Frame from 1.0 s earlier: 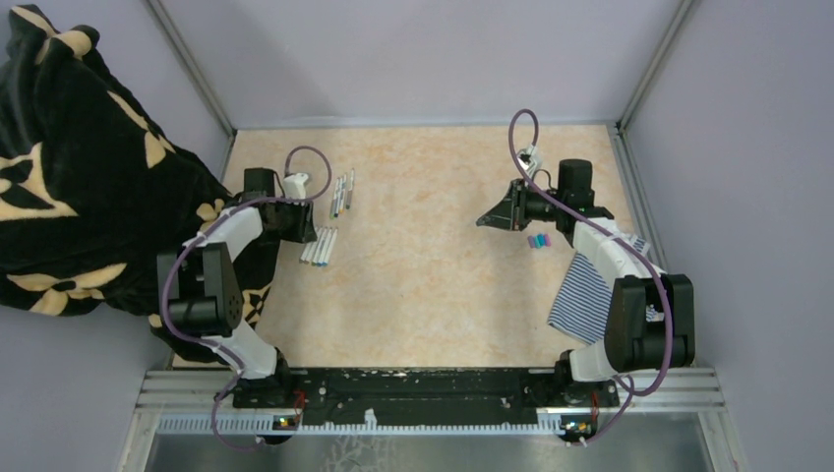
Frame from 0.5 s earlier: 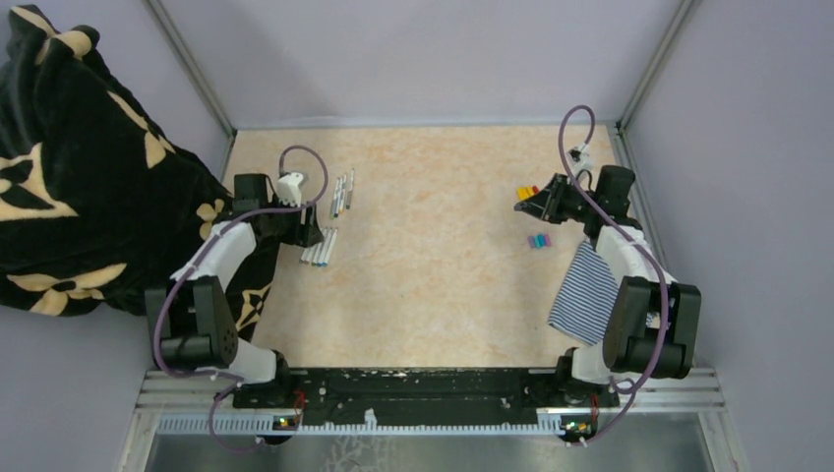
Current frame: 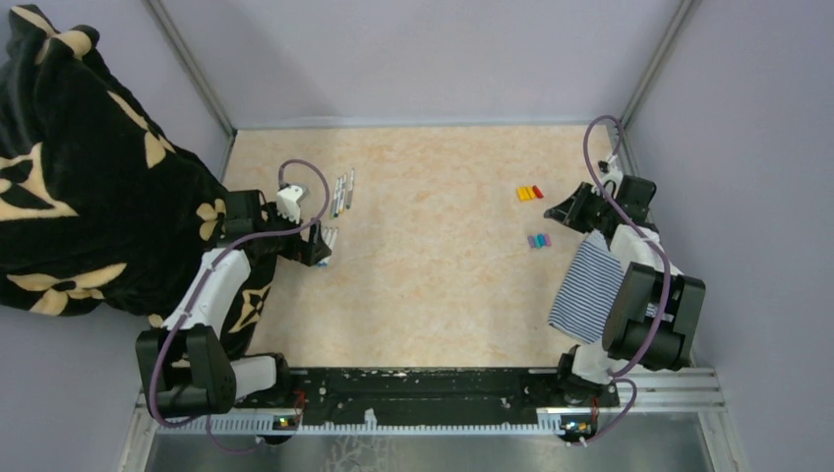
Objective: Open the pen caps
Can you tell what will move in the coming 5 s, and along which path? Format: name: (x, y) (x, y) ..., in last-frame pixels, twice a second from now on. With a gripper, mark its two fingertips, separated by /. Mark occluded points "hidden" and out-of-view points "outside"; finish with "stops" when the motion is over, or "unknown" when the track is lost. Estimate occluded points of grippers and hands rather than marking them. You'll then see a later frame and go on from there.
robot's left gripper: (303, 238)/(330, 251) (308, 240)/(333, 254) (310, 240)/(334, 255) (311, 240)/(335, 255) (311, 241)/(335, 256) (312, 241)/(335, 256) (312, 242)/(335, 257) (312, 242)/(335, 257) (293, 230)/(322, 246) (277, 229)/(312, 248) (275, 239)/(312, 261)
robot's right gripper: (548, 213)/(551, 214) (557, 223)/(559, 224) (556, 234)/(559, 235) (555, 231)/(558, 232) (553, 231)/(556, 232) (550, 231)/(556, 233) (548, 233)/(555, 236) (548, 232)/(558, 237) (553, 215)/(585, 217) (548, 225)/(588, 214) (540, 249)/(582, 231)

